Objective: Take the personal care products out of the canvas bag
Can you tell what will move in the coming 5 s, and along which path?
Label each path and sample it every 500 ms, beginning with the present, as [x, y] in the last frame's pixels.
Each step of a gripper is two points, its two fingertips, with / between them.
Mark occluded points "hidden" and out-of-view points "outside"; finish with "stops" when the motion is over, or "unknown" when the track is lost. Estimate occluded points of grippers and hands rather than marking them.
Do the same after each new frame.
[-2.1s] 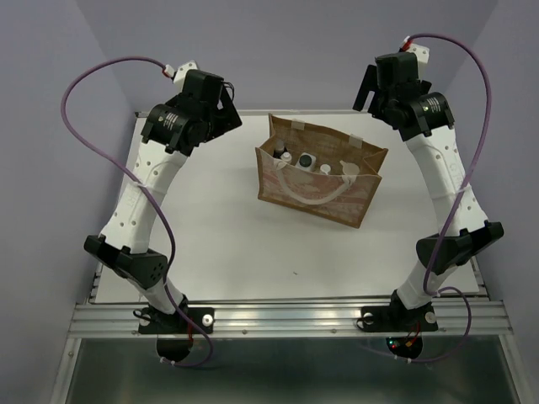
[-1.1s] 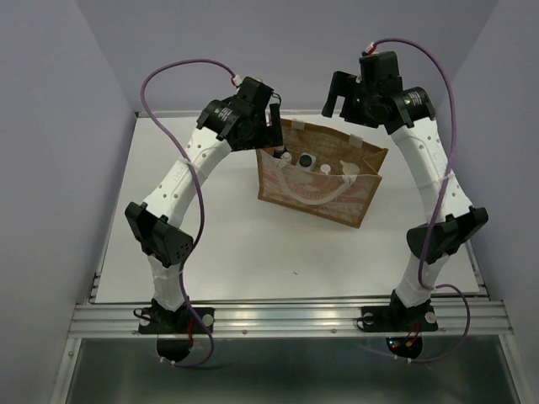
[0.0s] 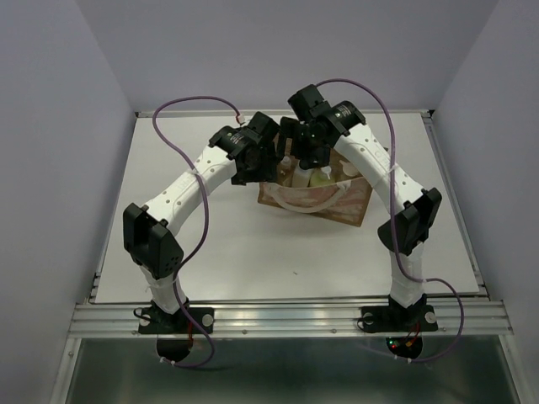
amber bottle with white cap: [284, 174] [284, 175] [284, 175] [284, 176] [283, 176] [283, 177] [282, 177] [281, 178] [282, 172] [293, 156] [341, 115]
robot's left gripper: [247, 183]/[270, 182] [246, 186]/[268, 184] [248, 185]/[267, 182] [263, 183]/[264, 183] [263, 185]/[264, 185] [263, 188]/[264, 187] [263, 188]/[264, 188] [261, 189]/[262, 189] [259, 189]/[260, 189] [259, 185]/[260, 185] [256, 174]/[257, 174]
robot's right gripper: [277, 161]/[306, 167] [275, 163]/[301, 173] [272, 163]/[296, 176] [276, 170]/[298, 184] [274, 169]/[296, 184] [277, 169]/[298, 184] [278, 169]/[291, 179] [276, 171]/[291, 177] [275, 161]/[292, 164] [284, 135]/[302, 137] [329, 79]/[348, 83]

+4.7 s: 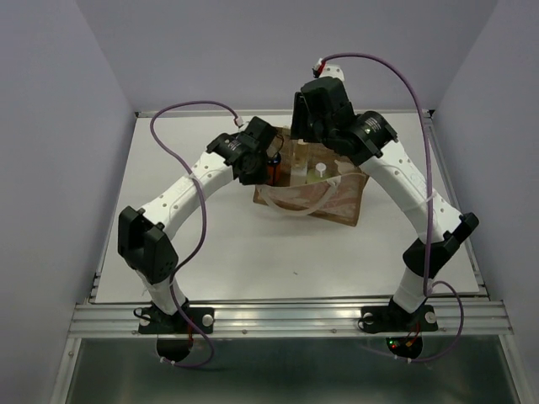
amber bottle with white cap: [302, 146] [366, 95] [400, 132] [396, 148] [395, 154] stops
robot's right gripper: [293, 125]/[312, 126] [368, 61]/[387, 66] [411, 102]/[427, 108] [395, 125]/[409, 129] [390, 141]/[409, 146] [395, 127]/[422, 138] [318, 98]/[345, 98] [279, 152]/[307, 151] [280, 156]/[310, 161] [282, 158]/[312, 165] [280, 164]/[308, 170]

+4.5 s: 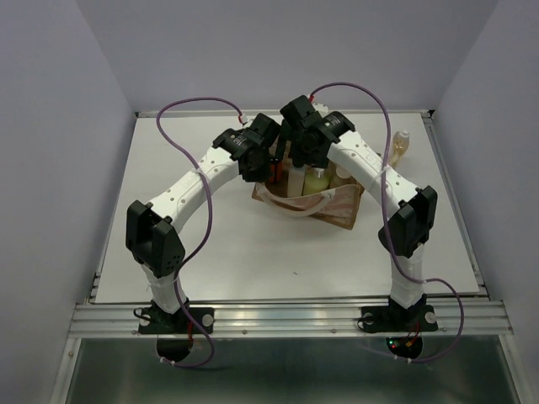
white bottle with black cap: [296, 178] [296, 178] [296, 178] [297, 175] [325, 122] [369, 84] [421, 120] [421, 164] [406, 182] stops
robot's left gripper: [262, 180]/[263, 180] [262, 181]/[263, 181] [262, 181]/[264, 181] [264, 177]/[265, 177] [264, 174]/[265, 174] [267, 169]/[268, 169] [266, 171]/[267, 171] stops
robot's right gripper: [282, 158]/[312, 165] [280, 164]/[308, 170] [290, 169]/[303, 172] [290, 164]/[305, 165] [310, 111]/[328, 112] [373, 63]/[392, 70] [442, 101]/[459, 110] [419, 157]/[434, 165] [408, 167]/[421, 176] [406, 157]/[431, 175] [373, 100]/[401, 113]

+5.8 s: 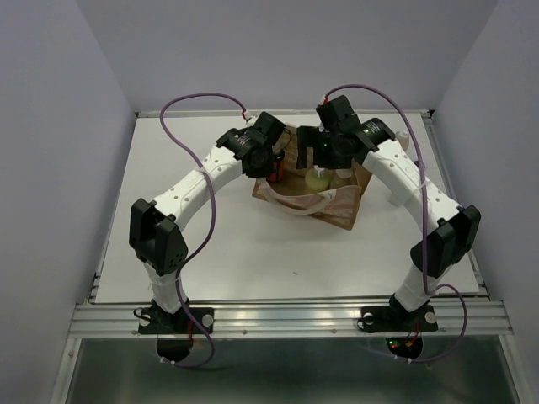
pale green bottle: [315, 182] [315, 182] [315, 182] [315, 182] [315, 181] [316, 179] [315, 178] [313, 150] [320, 108] [372, 89] [377, 126]
robot's right gripper: [298, 167]/[327, 167] [299, 166]/[328, 166] [299, 173]/[328, 173] [301, 178]/[329, 177] [306, 175]/[329, 176] [314, 170]/[324, 171] [311, 168]/[321, 168] [309, 138]/[320, 138] [328, 91]/[340, 93] [379, 71]/[392, 75] [382, 107]/[393, 110]

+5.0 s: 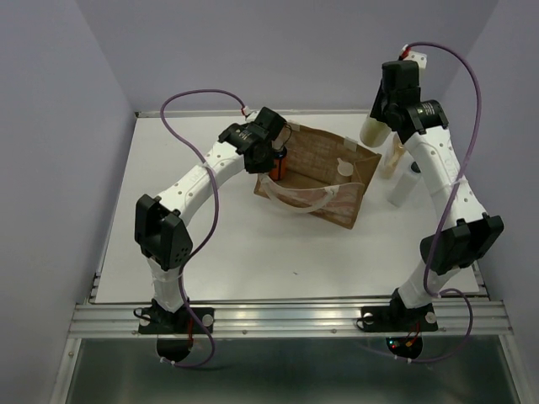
pale green bottle: [377, 126] [366, 136] [362, 140] [360, 141] [360, 141] [360, 141] hidden hidden hidden [360, 141] [360, 141]
robot's right gripper: [382, 107]/[393, 110] [367, 121]/[377, 124] [359, 128]/[374, 132] [357, 99]/[386, 107] [338, 109]/[363, 113] [312, 151]/[341, 151] [329, 166]/[360, 164] [328, 173]/[358, 170] [327, 182]/[356, 178] [330, 179]/[353, 179] [335, 180]/[351, 181]

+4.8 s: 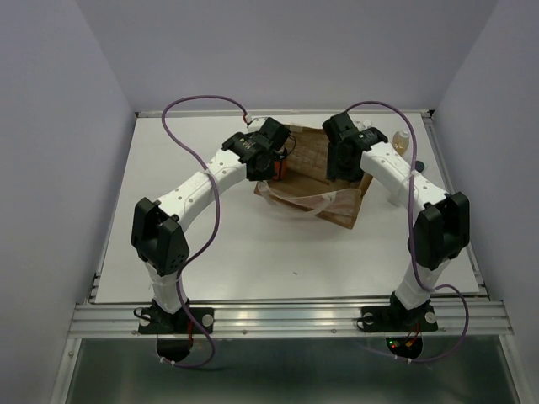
beige pump bottle: [339, 182] [339, 172] [338, 163] [337, 139] [340, 104] [370, 123] [378, 154] [372, 165] stops
orange bottle with dark top: [278, 162] [278, 162] [277, 162] [277, 162] [276, 162] [276, 161] [274, 161] [272, 161] [271, 162] stops
robot's left gripper: [261, 177]/[262, 177] [261, 177]/[262, 177] [262, 177]/[263, 177] [262, 176]/[263, 176] [260, 174]/[261, 174] [259, 173]/[260, 173] [253, 175]/[254, 175] [248, 177]/[249, 177] stops
robot's right gripper: [335, 179]/[351, 180] [336, 180]/[352, 181] [333, 158]/[350, 158] [336, 126]/[354, 126] [342, 90]/[361, 91] [371, 103]/[389, 106] [370, 147]/[387, 149] [368, 152]/[384, 155] [362, 157]/[384, 162] [354, 116]/[383, 122] [284, 128]/[305, 124]

